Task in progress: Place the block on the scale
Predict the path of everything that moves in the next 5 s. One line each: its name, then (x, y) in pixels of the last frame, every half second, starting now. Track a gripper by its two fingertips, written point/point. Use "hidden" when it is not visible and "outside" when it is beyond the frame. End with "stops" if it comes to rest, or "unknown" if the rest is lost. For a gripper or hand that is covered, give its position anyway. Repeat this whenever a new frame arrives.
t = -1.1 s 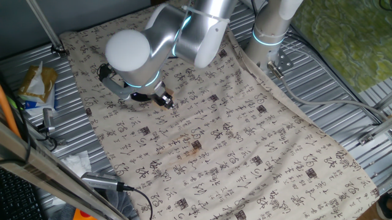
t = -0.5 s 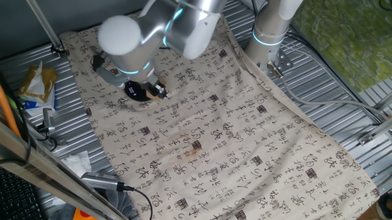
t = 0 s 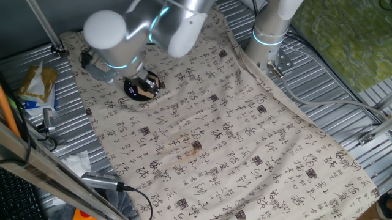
wooden block: (148, 85) (142, 84) stops
gripper: (151, 92)/(139, 85) (146, 89)/(133, 83) stops

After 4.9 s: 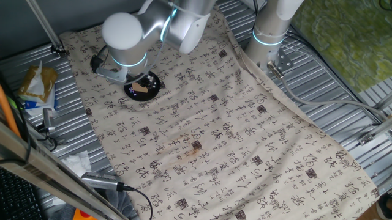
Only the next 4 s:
gripper: (147, 87)/(133, 83) (147, 87)/(133, 83) (148, 88)/(133, 83) (149, 86)/(130, 80) (146, 83)/(127, 76) (140, 85)/(128, 76) (136, 87)/(132, 82) (138, 92)/(138, 92) (141, 98)/(141, 98)

